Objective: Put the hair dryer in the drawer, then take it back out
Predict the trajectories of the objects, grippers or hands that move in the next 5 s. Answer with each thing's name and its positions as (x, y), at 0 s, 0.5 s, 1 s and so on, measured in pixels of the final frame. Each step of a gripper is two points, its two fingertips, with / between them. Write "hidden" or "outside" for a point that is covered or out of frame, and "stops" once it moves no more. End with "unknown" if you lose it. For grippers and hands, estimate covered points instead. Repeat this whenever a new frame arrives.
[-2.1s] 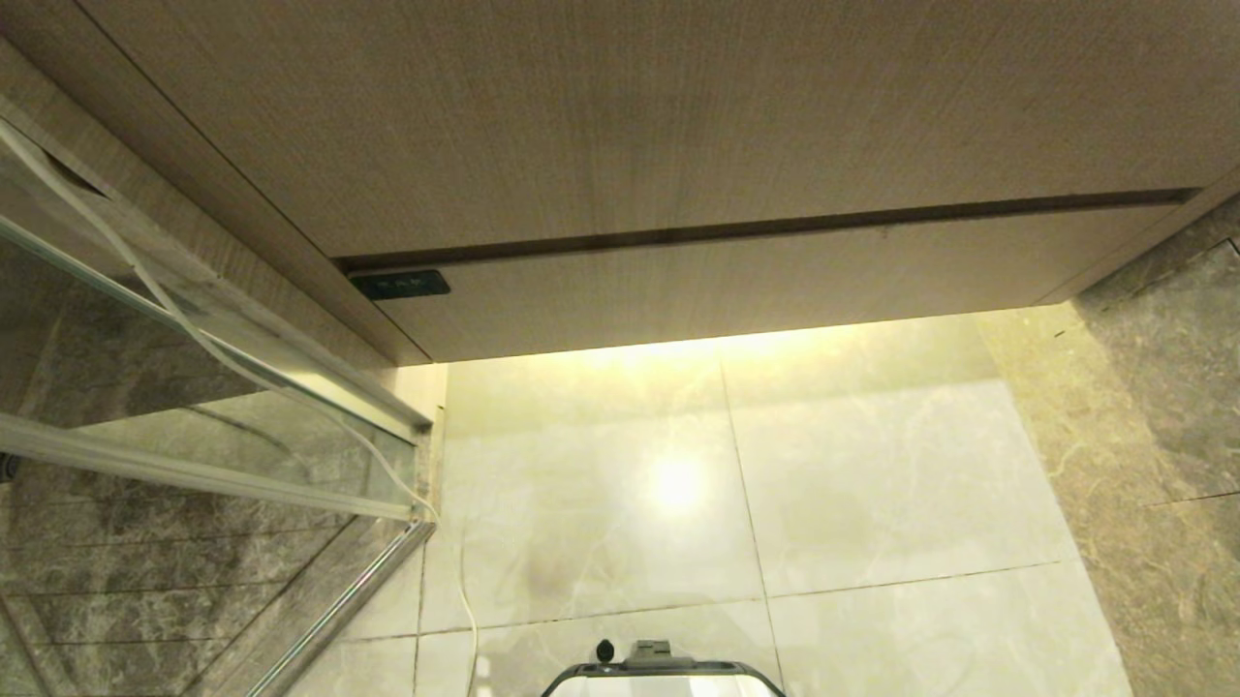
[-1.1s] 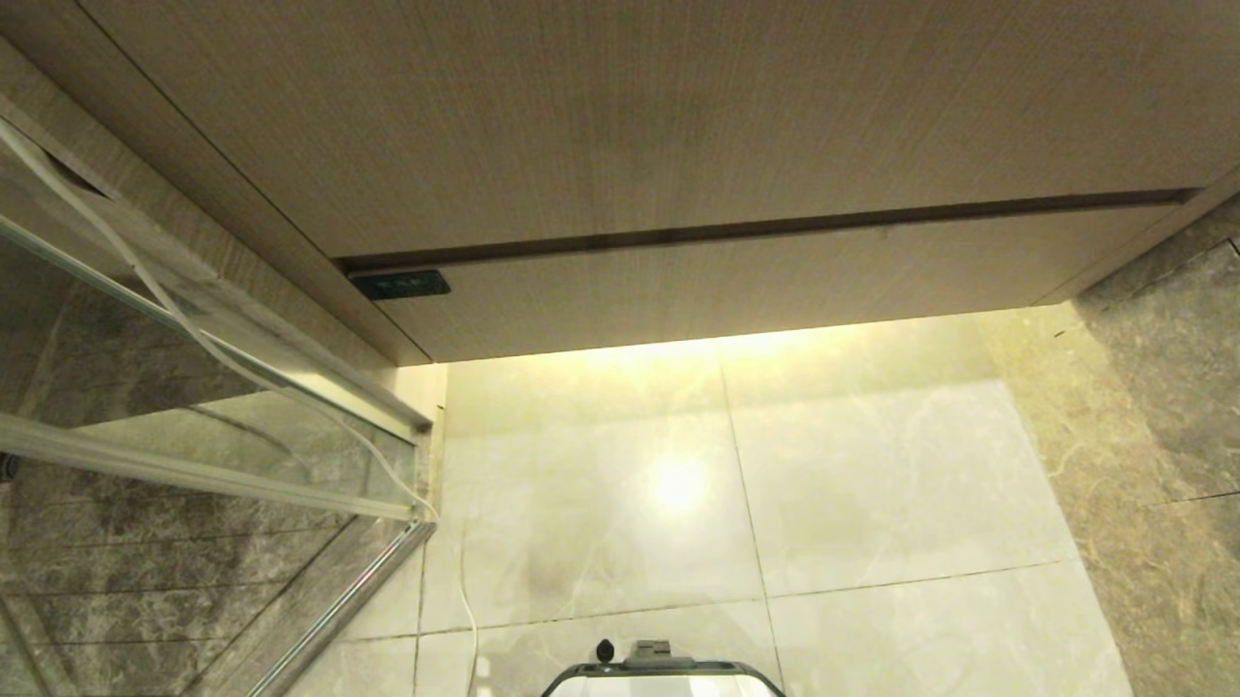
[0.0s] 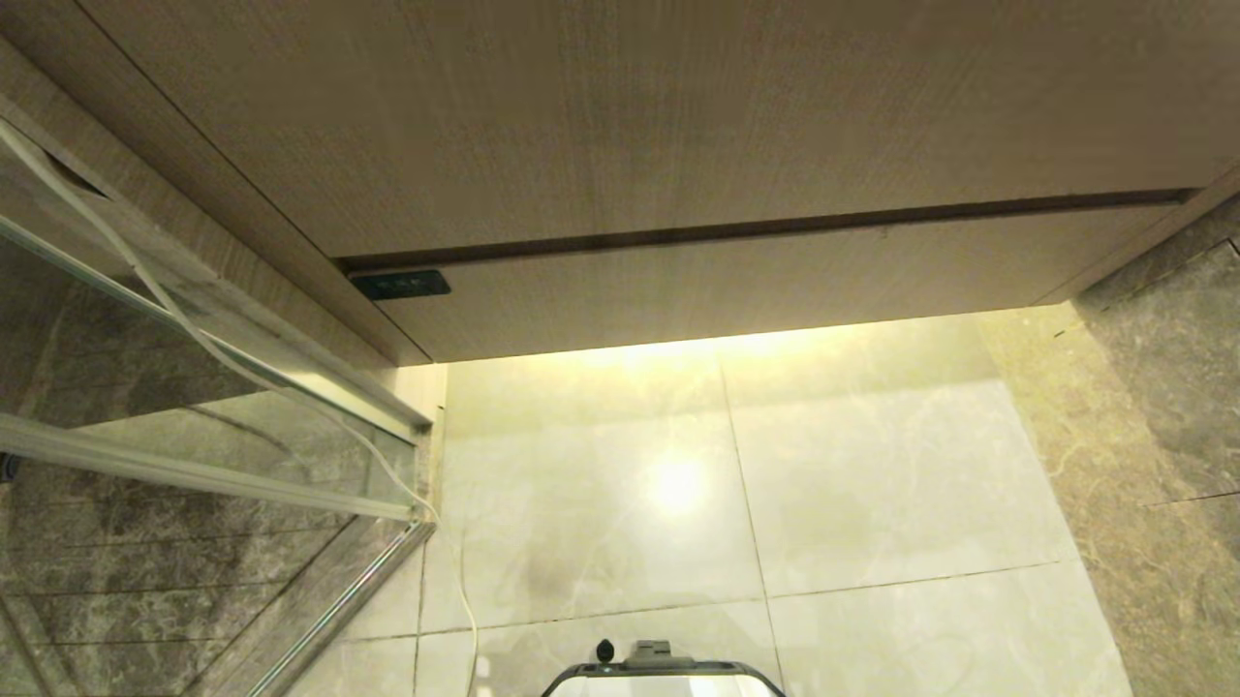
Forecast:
robot's right gripper: outside outside outside outside (1079, 387)/(1111, 346) (971, 399)/(993, 306) (919, 278)/(963, 180) (909, 312)/(946, 216) (899, 333)/(926, 237) (881, 335)/(904, 241) (874, 308)/(899, 216)

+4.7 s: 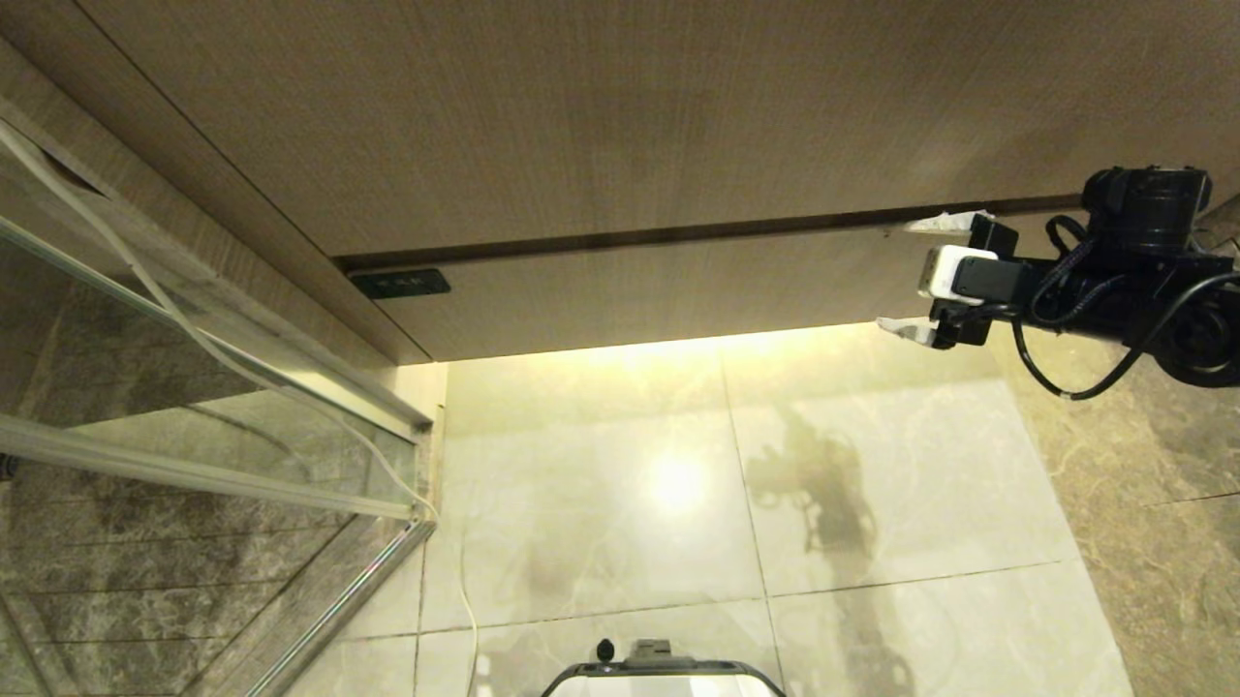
wooden drawer: (759, 277) (759, 277) (759, 277) (759, 277) (759, 277) (759, 277) (759, 277) (759, 277) (759, 279) (761, 288) (763, 306)
robot's right gripper: (877, 322)/(901, 228) (872, 309)/(897, 219) (865, 304)/(890, 218) (861, 316)/(884, 232) (865, 314)/(889, 228) (866, 303)/(891, 216) (857, 290)/(885, 207) (859, 307)/(887, 227) (876, 316)/(908, 240) (881, 330)/(911, 253) (886, 344)/(915, 266)

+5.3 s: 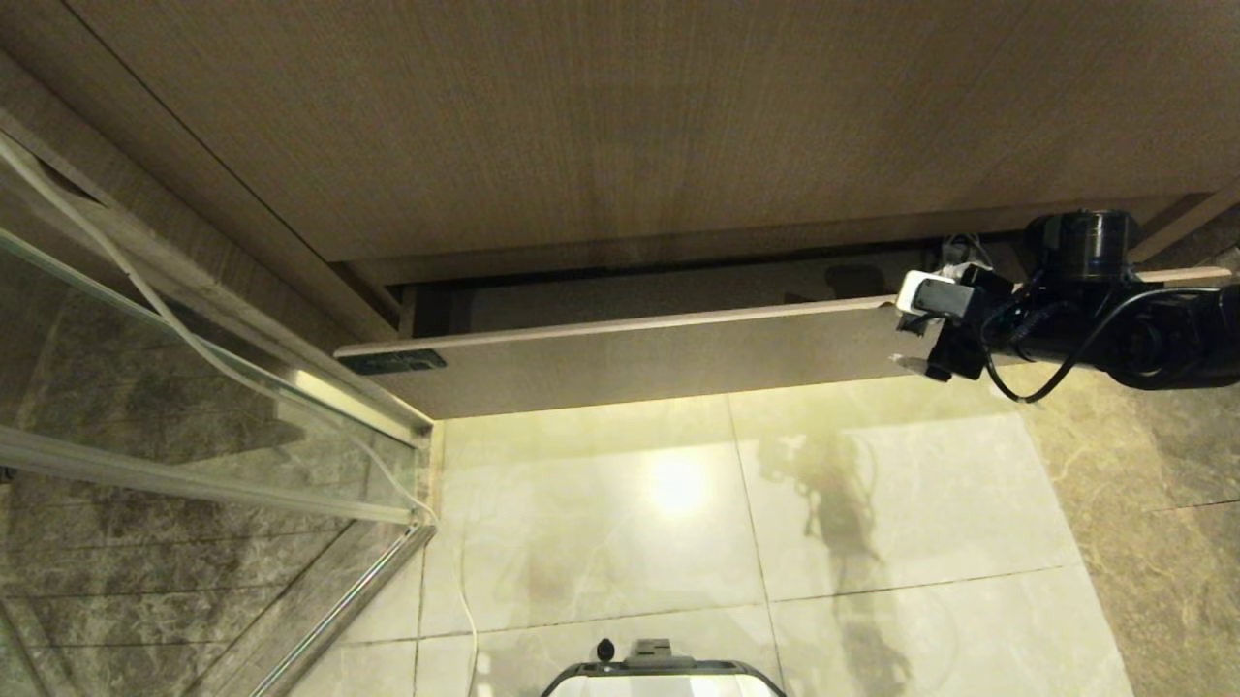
wooden drawer: (765, 321) (767, 337) (767, 338) (769, 346) (771, 359) (774, 379) (778, 408) (782, 434) (785, 445) stops
white hair dryer with cord: (955, 238) (959, 256) (960, 258) (964, 270) (969, 288) (978, 312) (992, 344) (1005, 371) (1009, 381) stops
robot's right gripper: (893, 358)/(921, 280) (913, 371)/(940, 286) (1027, 436)/(1060, 330) (1154, 496)/(1235, 384) (1172, 472)/outside (1201, 450)/outside (1226, 414)/(1230, 412) (1216, 359)/(1219, 358) (1113, 373)/(1161, 357) (1030, 370)/(1100, 355) (979, 367)/(1048, 356)

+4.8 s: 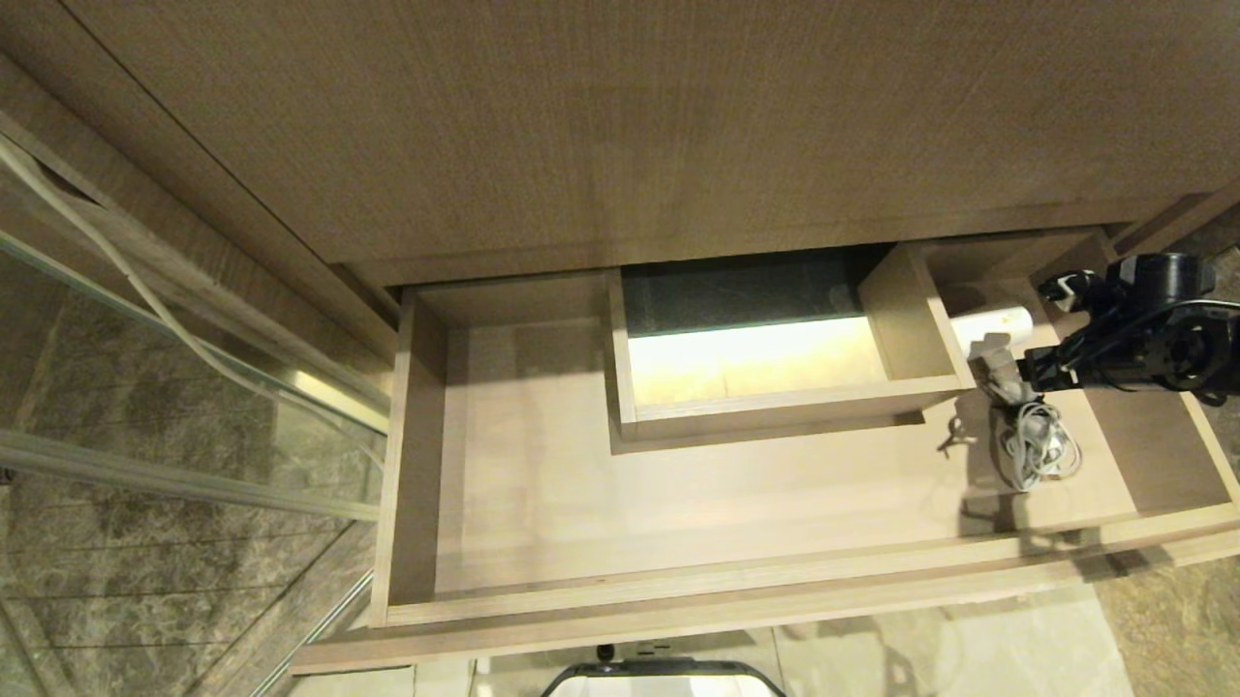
white hair dryer with cord: (1009, 381) (1007, 383) (1004, 384) (1003, 383) (1025, 357) (1072, 335) (1119, 312) (1170, 294) (1202, 286) (1218, 283) (1221, 285)
robot's right gripper: (998, 369)/(1069, 357) (965, 374)/(1032, 362) (968, 378)/(1012, 371) (978, 375)/(1005, 371) (997, 346)/(1026, 340) (1037, 338)/(1071, 328) (1084, 324)/(1123, 312) (1150, 323)/(1197, 306) (1212, 344)/outside (1238, 337)/outside outside

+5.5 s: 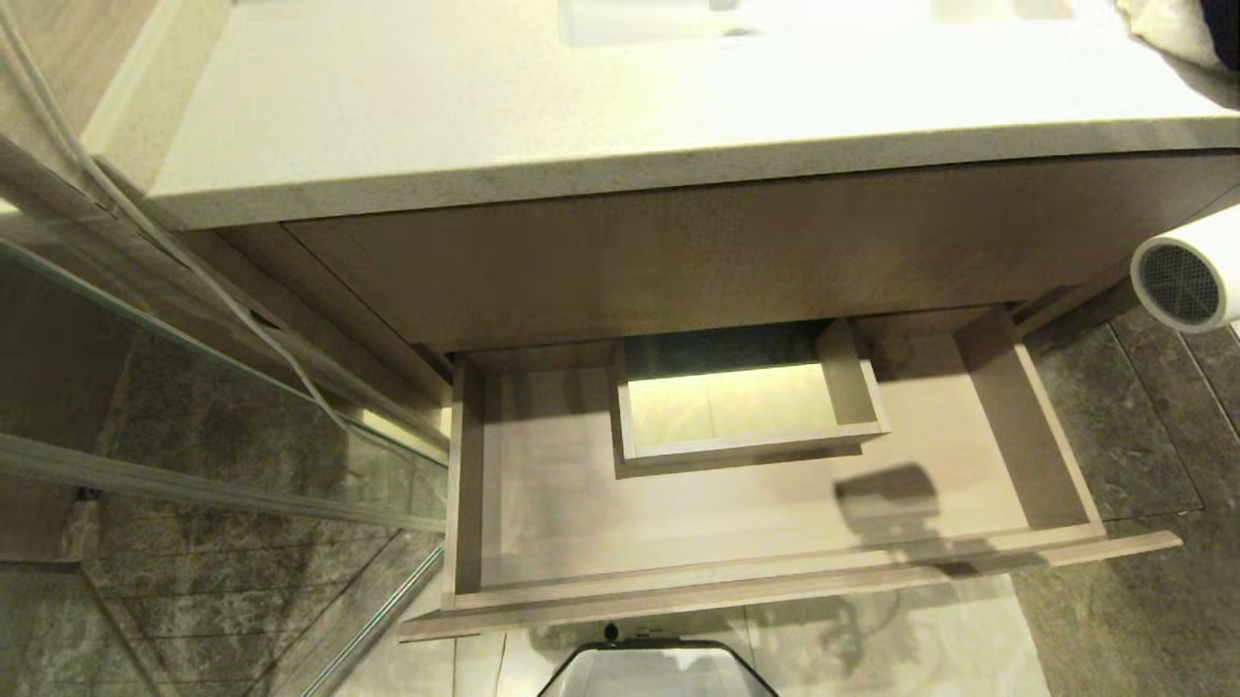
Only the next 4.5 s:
wooden drawer: (756, 472) (751, 478) (749, 481) (751, 502) (756, 535) (759, 562) stops
white hair dryer with cord: (1224, 287) (1224, 284) (1221, 288) (1219, 286) (1220, 278) (1206, 263) (1128, 228) (1011, 206) (963, 213) (933, 227)
robot's right gripper: outside outside outside outside outside outside (1109, 278)/(1147, 235) (989, 244)/(1015, 203) (920, 254)/(939, 215) (899, 272)/(931, 205)

